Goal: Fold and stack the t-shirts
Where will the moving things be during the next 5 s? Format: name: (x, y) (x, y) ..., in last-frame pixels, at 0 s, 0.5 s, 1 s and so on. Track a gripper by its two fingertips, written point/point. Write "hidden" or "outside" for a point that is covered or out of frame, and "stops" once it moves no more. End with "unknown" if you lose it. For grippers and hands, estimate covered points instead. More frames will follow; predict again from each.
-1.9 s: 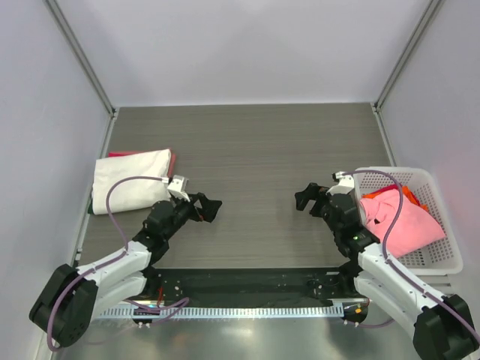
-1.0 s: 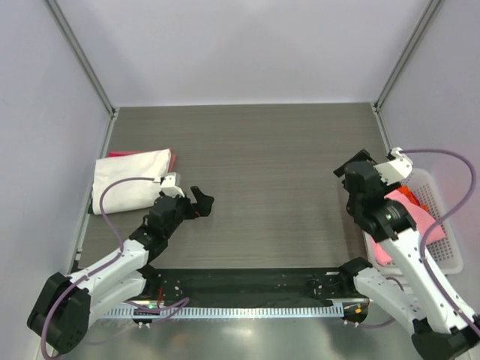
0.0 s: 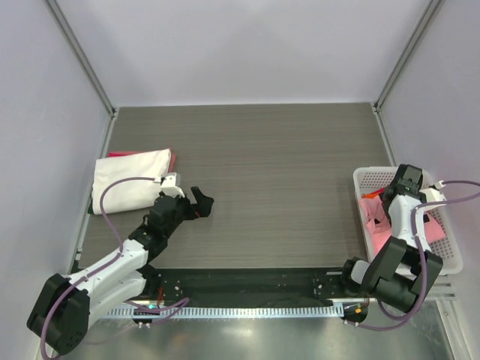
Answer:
pink t-shirt: (400, 223) (397, 210) (382, 146) (298, 129) (239, 150) (244, 181) (247, 186) (247, 186) (247, 186) (247, 186) (250, 189)
robot's left gripper: (191, 200)/(212, 198) (191, 200)/(212, 198) (191, 201)/(213, 199) (191, 201)/(212, 199) (186, 195)/(207, 194) (185, 199)/(206, 197) (178, 200)/(199, 195) (173, 202)/(193, 194) (173, 202)/(193, 195) (173, 203)/(194, 195) (178, 204)/(199, 198)
robot's right gripper: (388, 206)/(397, 226) (414, 204)/(414, 204) (449, 56)/(449, 56) (271, 61)/(271, 61) (253, 105)/(253, 105) (288, 186)/(305, 190) (242, 201)/(254, 198) (222, 192)/(230, 189) (222, 196)/(229, 194) (226, 196)/(229, 195) (253, 196)/(253, 196)

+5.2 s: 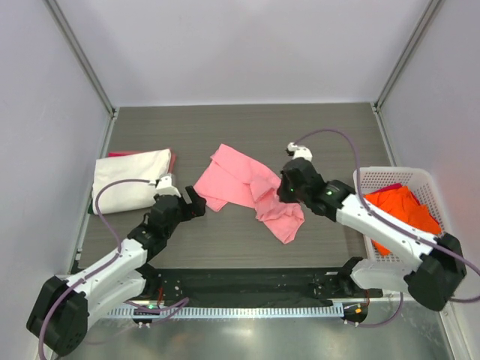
pink t-shirt: (251, 191) (248, 192) (247, 193) (247, 193) (247, 193) (248, 193) (269, 196) (303, 209) (301, 214) stops
robot's left gripper: (183, 203)/(204, 199) (191, 201)/(211, 198) (192, 200)/(212, 198) (192, 201)/(212, 199) (192, 201)/(212, 199) (192, 201)/(212, 199) (200, 190)/(220, 185) (215, 186)/(235, 182) (258, 180)/(275, 181) (266, 189)/(280, 186) (277, 184)/(277, 184)
robot's right gripper: (278, 192)/(278, 192) (267, 237)/(276, 234) (264, 239)/(276, 235) (268, 236)/(272, 235) (268, 237)/(272, 235) (270, 234)/(270, 234) (336, 162)/(336, 162) (332, 171)/(332, 171) (343, 200)/(343, 200) stops

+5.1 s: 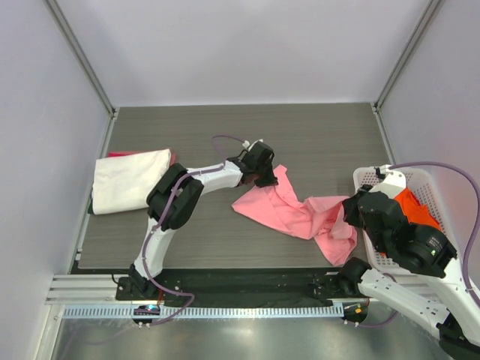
pink t-shirt: (301, 214) (289, 190) (264, 134) (242, 163) (257, 208) (265, 228) (266, 229) (266, 229) (266, 229) (262, 228) (255, 224)
robot's left gripper: (277, 182)/(277, 182) (237, 125)/(237, 125) (168, 93)/(168, 93) (141, 114)/(141, 114) (175, 182)/(175, 182) (183, 215)/(183, 215) (181, 219)/(194, 209) (185, 212)/(194, 204) (188, 213)/(197, 206) (193, 210)/(193, 210) (180, 172)/(180, 172)
robot's right gripper: (345, 201)/(345, 201) (321, 179)/(321, 179) (344, 77)/(344, 77) (371, 96)/(372, 96) (347, 156)/(348, 156) (348, 188)/(348, 188) (346, 189)/(346, 189) (345, 191)/(345, 191) (344, 191)/(344, 191) (342, 192)/(342, 192) (324, 186)/(324, 186)

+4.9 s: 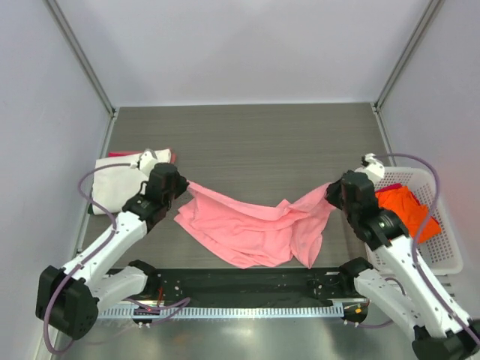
pink t-shirt: (257, 227) (252, 190) (259, 138) (259, 182) (259, 157) (252, 97) (253, 134) (260, 171) (259, 177) (261, 173) (262, 170)
robot's left gripper: (183, 178)/(183, 178) (153, 113)/(153, 113) (112, 117)/(112, 117) (122, 122)/(122, 122) (157, 96)/(157, 96) (147, 68)/(147, 68) (176, 170)/(176, 170) (176, 208)/(176, 208) (174, 215)/(174, 215) (176, 200)/(176, 200) (177, 191)/(177, 191)
robot's right gripper: (329, 187)/(329, 187) (317, 103)/(317, 103) (385, 106)/(385, 106) (419, 105)/(419, 105) (328, 72)/(328, 72) (344, 46)/(344, 46) (327, 153)/(327, 153) (332, 200)/(332, 200) (332, 202)/(332, 202) (334, 182)/(334, 182) (333, 173)/(333, 173)

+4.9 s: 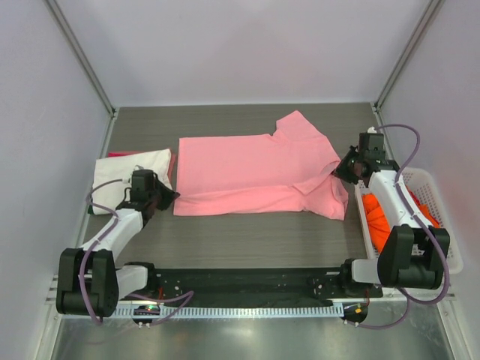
robot's left gripper: (178, 194)/(178, 194) (177, 190)/(177, 190) (173, 182)/(182, 171) (172, 214)/(182, 201) (172, 216)/(177, 206) (176, 210)/(176, 209) (168, 205)/(168, 205) (164, 207)/(164, 207) (160, 208)/(160, 208) stops
robot's right gripper: (334, 173)/(334, 173) (329, 168)/(329, 168) (323, 154)/(335, 161) (326, 201)/(334, 208) (329, 201)/(335, 209) (331, 198)/(337, 207) (326, 204)/(332, 212) (315, 207)/(323, 214) (324, 213)/(326, 215) (334, 206)/(337, 209) (326, 204)/(332, 209)

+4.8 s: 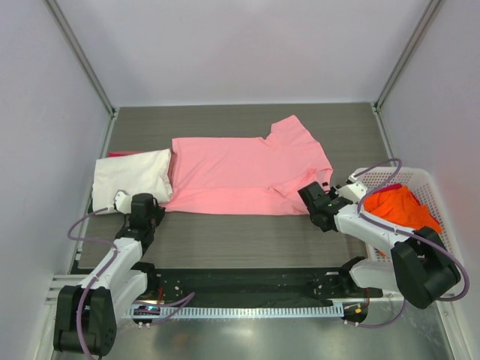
robot's left gripper: (159, 208)/(159, 208) (159, 208)/(159, 208) (159, 207)/(159, 207) (159, 207)/(159, 207) (159, 207)/(159, 207) (159, 207)/(159, 207) (159, 207)/(159, 207) (159, 207)/(159, 207) (155, 189)/(155, 189) (133, 155)/(133, 155) (132, 122)/(132, 122)
robot's right gripper: (331, 202)/(335, 207) (324, 208)/(325, 209) (331, 195)/(332, 195) (326, 186)/(335, 194) (319, 209)/(323, 213) (317, 210)/(323, 216) (323, 202)/(328, 207) (328, 206)/(328, 206) (333, 175)/(333, 175) (354, 143)/(354, 143) (370, 115)/(370, 115)

